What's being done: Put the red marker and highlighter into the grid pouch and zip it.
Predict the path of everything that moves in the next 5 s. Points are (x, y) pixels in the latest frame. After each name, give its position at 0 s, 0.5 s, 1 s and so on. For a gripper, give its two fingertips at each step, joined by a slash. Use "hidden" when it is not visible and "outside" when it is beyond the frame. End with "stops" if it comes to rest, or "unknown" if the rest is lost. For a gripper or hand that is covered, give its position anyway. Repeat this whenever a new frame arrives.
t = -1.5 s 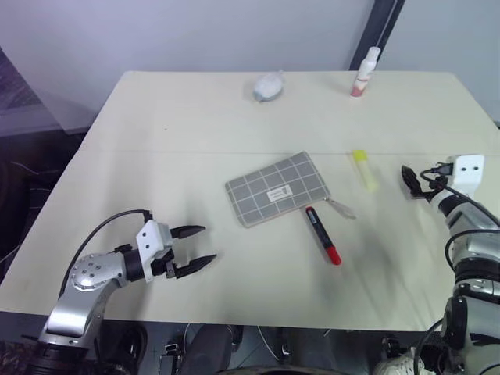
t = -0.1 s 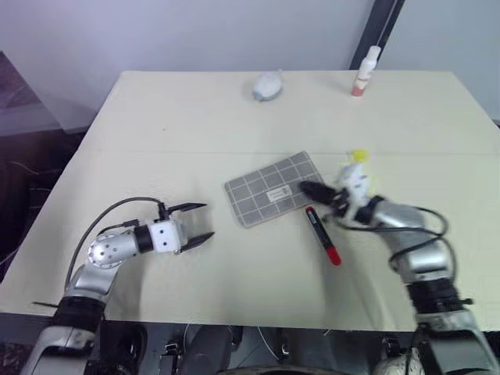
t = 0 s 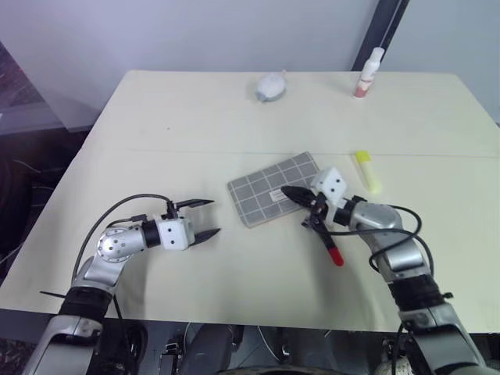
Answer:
gray grid zipper pouch: (277, 189) (277, 188) (276, 186) (276, 182) (271, 168) (273, 170) (271, 169) (273, 173) (270, 170) (260, 162) (256, 160)
left gripper: (215, 201)/(221, 229) (233, 198)/(233, 219) (250, 194)/(245, 208) (254, 195)/(248, 202) (239, 182)/(235, 190) (240, 183)/(236, 191) (239, 181)/(236, 189) (240, 179)/(237, 187) (237, 176)/(234, 185) (230, 172)/(227, 181) (226, 171)/(223, 181)
right gripper: (280, 188)/(284, 187) (282, 185)/(286, 183) (283, 182)/(287, 180) (288, 171)/(296, 162) (315, 187)/(335, 165) (308, 184)/(323, 177) (289, 186)/(294, 182) (243, 202)/(249, 196) (243, 207)/(249, 190) (285, 193)/(302, 166) (339, 160)/(367, 150)

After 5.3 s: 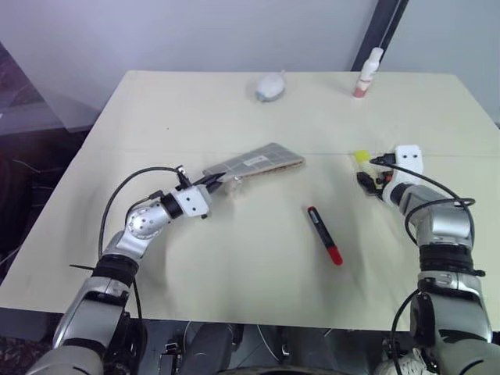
gray grid zipper pouch: (256, 160) (256, 160) (261, 160) (264, 164) (266, 170) (270, 171) (261, 167) (257, 166) (260, 166) (262, 168) (264, 169)
yellow highlighter: (367, 171) (328, 155) (312, 173) (297, 180) (278, 179) (280, 177) (276, 169) (273, 167) (275, 167) hidden hidden
black marker with red cap: (323, 235) (323, 235) (323, 235) (323, 235) (323, 235) (323, 235) (323, 235) (326, 235) (306, 198) (294, 185) (297, 197)
left gripper: (227, 173)/(223, 182) (227, 170)/(223, 180) (230, 169)/(227, 179) (235, 171)/(232, 180) (238, 171)/(235, 181) (239, 171)/(236, 180) (227, 169)/(223, 179) (224, 172)/(220, 182) (227, 175)/(223, 184) (233, 171)/(229, 181) (233, 172)/(229, 181)
right gripper: (358, 173)/(375, 168) (323, 164)/(337, 154) (310, 182)/(320, 171) (294, 188)/(299, 175) (275, 185)/(277, 171) (272, 191)/(282, 161) (307, 227)/(324, 202) (312, 247)/(334, 225) (300, 204)/(310, 194) (289, 188)/(295, 180) (292, 200)/(297, 191)

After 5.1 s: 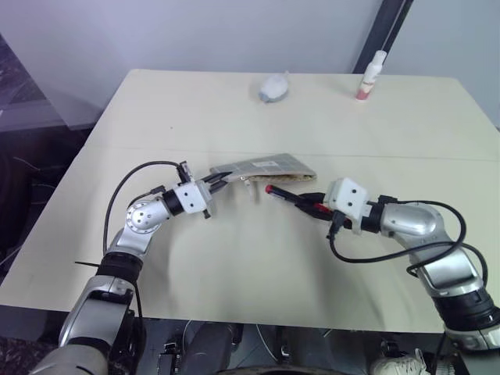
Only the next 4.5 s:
gray grid zipper pouch: (264, 169) (266, 168) (266, 173) (266, 175) (273, 179) (279, 177) (276, 177) (276, 177) (276, 181) (273, 185)
black marker with red cap: (298, 200) (302, 187) (283, 189) (267, 184) (274, 184) (280, 179) (278, 179) hidden hidden hidden
left gripper: (233, 172)/(229, 181) (234, 171)/(230, 180) (239, 177)/(235, 187) (241, 180)/(236, 189) (244, 181)/(239, 190) (248, 182)/(243, 191) (248, 182)/(243, 192) (246, 184)/(241, 193) (227, 174)/(236, 196) (198, 170)/(217, 195)
right gripper: (294, 204)/(298, 195) (298, 191)/(303, 182) (272, 190)/(275, 183) (255, 187)/(258, 180) (273, 203)/(280, 166) (265, 239)/(279, 211) (265, 218)/(273, 204) (291, 198)/(294, 195) (324, 212)/(336, 196) (348, 229)/(362, 204)

